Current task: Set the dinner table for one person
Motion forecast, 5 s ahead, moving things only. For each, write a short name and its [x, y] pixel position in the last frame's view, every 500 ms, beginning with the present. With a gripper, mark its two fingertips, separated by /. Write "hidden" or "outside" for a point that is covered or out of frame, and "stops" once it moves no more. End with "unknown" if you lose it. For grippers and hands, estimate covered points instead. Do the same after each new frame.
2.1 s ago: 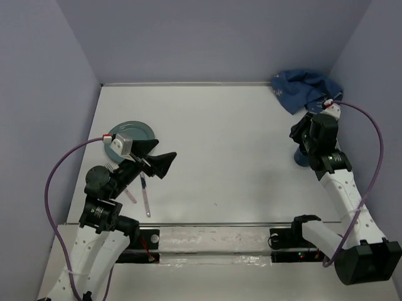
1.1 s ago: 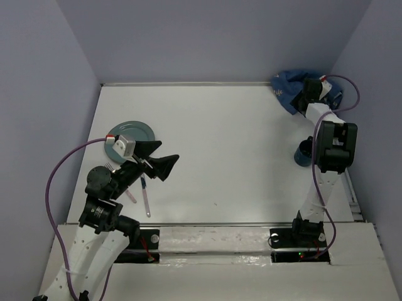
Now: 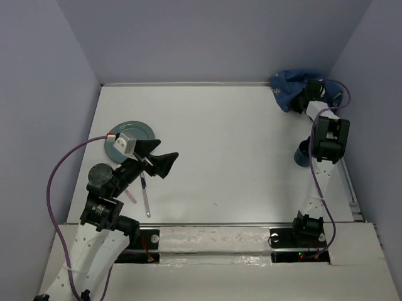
blue cloth placemat: [305, 91] [275, 111] [261, 124] [264, 126] [264, 126] [264, 126] [264, 125] [251, 126] [229, 108] [213, 95] [217, 127]
robot's left gripper: [161, 140]/[178, 152] [157, 137]/[174, 144] [171, 144]/[185, 143] [199, 159]/[210, 155] [225, 159]/[235, 158] [226, 155]/[238, 155] [232, 150]/[232, 150] [217, 121]/[217, 121] [194, 63]/[194, 63] [172, 95]/[192, 93] [167, 150]/[188, 146]
robot's right gripper: [287, 105]/[287, 105] [237, 104]/[237, 104] [255, 135]/[255, 135] [270, 126]/[270, 126] [270, 126]/[270, 126] [269, 123]/[269, 123] [267, 124]/[267, 124] [270, 119]/[270, 119] [262, 65]/[262, 65] [265, 97]/[265, 97] [263, 145]/[277, 149]

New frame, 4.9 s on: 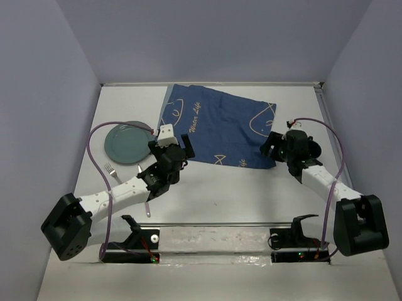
blue cloth placemat: [217, 127] [217, 127] [217, 127] [217, 127] [217, 128] [218, 135] [219, 142] [219, 146] stops
robot's left gripper: [166, 145]/[187, 141] [149, 160]/[166, 152] [153, 158]/[166, 150] [157, 153]/[166, 147] [163, 146]/[163, 146] [166, 160]/[166, 160] [164, 172]/[168, 170] [156, 163]/[173, 156] [156, 146]/[175, 142] [140, 133]/[162, 131] [137, 155]/[153, 144]
robot's right gripper: [261, 147]/[275, 151] [263, 155]/[272, 159] [264, 163]/[274, 169] [269, 162]/[273, 165] [274, 162]/[274, 162] [279, 165]/[279, 165] [277, 170]/[283, 176] [277, 166]/[279, 168] [265, 163]/[265, 163] [262, 155]/[263, 155] [253, 141]/[260, 144]

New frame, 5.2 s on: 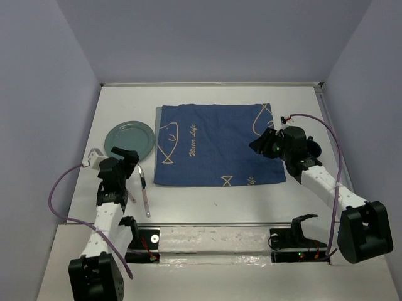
teal plate: [129, 142] [130, 142] [130, 141] [130, 140] [130, 140] [128, 132] [140, 118] [208, 130] [220, 138] stops
robot's left gripper: [125, 167]/[135, 152] [125, 170]/[129, 155] [126, 163]/[128, 151] [127, 159]/[128, 153] [126, 155]/[126, 154] [120, 147]/[120, 146] [123, 127]/[123, 126] [188, 130]/[188, 130] [200, 131]/[200, 130] [202, 131]/[203, 130] [186, 129]/[198, 122]
robot's right gripper: [249, 144]/[256, 146] [248, 147]/[254, 149] [248, 147]/[254, 149] [248, 148]/[253, 149] [248, 147]/[254, 149] [245, 149]/[251, 150] [245, 148]/[252, 150] [254, 139]/[261, 140] [255, 141]/[263, 142] [255, 142]/[263, 144] [261, 143]/[269, 146]

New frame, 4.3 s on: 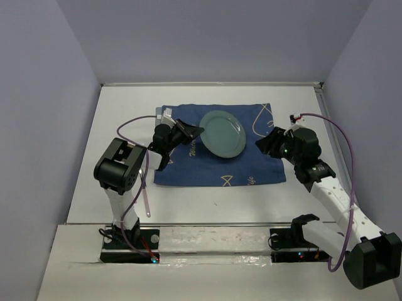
dark blue mug: hidden hidden hidden [307, 152] [307, 152] [300, 140] [273, 115] [262, 107] stops
robot's left gripper: [203, 128]/[203, 128] [195, 135]/[205, 128] [173, 117]/[190, 111] [159, 131]/[179, 135] [157, 142]/[178, 147] [154, 140]/[175, 146] [146, 138]/[168, 142] [145, 137]/[166, 141] [144, 137]/[166, 140] [127, 137]/[150, 134] [84, 151]/[103, 135]
robot's right gripper: [255, 142]/[262, 144] [257, 142]/[264, 144] [277, 146]/[286, 149] [302, 143]/[312, 149] [298, 147]/[303, 150] [296, 133]/[296, 133] [265, 100]/[265, 100] [258, 102]/[258, 102] [253, 105]/[256, 104] [225, 103]/[239, 101] [157, 179]/[165, 174]

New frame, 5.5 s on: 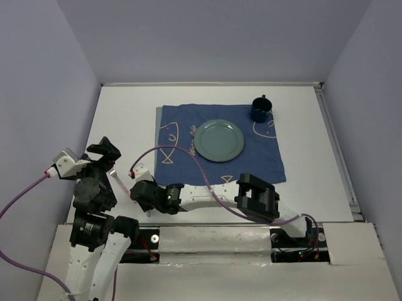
pink-handled knife: [144, 191] [143, 191] [179, 169] [215, 148] [244, 134] [250, 136] [249, 142] stops
pink-handled fork: [121, 183] [121, 183] [121, 183] [121, 183] [121, 183] [121, 183] [121, 183] [121, 183] [121, 182] [121, 180] [131, 154]
robot's left gripper: [86, 152]/[105, 136] [88, 151]/[107, 136] [89, 150]/[109, 136] [103, 144]/[123, 133] [126, 146]/[144, 136] [125, 152]/[142, 140] [122, 159]/[138, 146] [123, 164]/[139, 151] [117, 186]/[132, 171] [122, 182]/[126, 178] [116, 161]/[118, 160]
robot's right gripper: [142, 199]/[150, 193] [147, 201]/[150, 199] [153, 193]/[153, 193] [188, 151]/[188, 151] [249, 146]/[249, 146] [253, 146]/[253, 146] [252, 152]/[252, 152] [246, 144]/[260, 145] [249, 139]/[264, 141] stops

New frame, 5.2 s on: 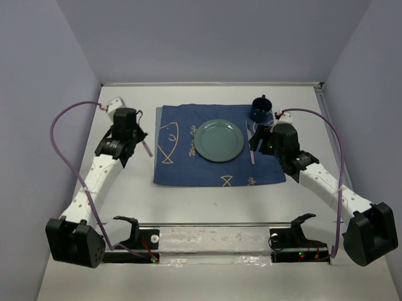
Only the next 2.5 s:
pink-handled fork: [139, 135] [162, 140] [173, 143] [182, 146] stops
robot's left gripper: [136, 133]/[138, 132] [175, 139]/[177, 138] [182, 142]/[184, 142] [182, 144]/[184, 144] [173, 142]/[190, 142] [160, 115]/[184, 112]
robot's right gripper: [251, 140]/[266, 142] [255, 138]/[270, 141] [255, 139]/[270, 142] [254, 140]/[269, 143] [256, 140]/[271, 143] [269, 128]/[287, 131]

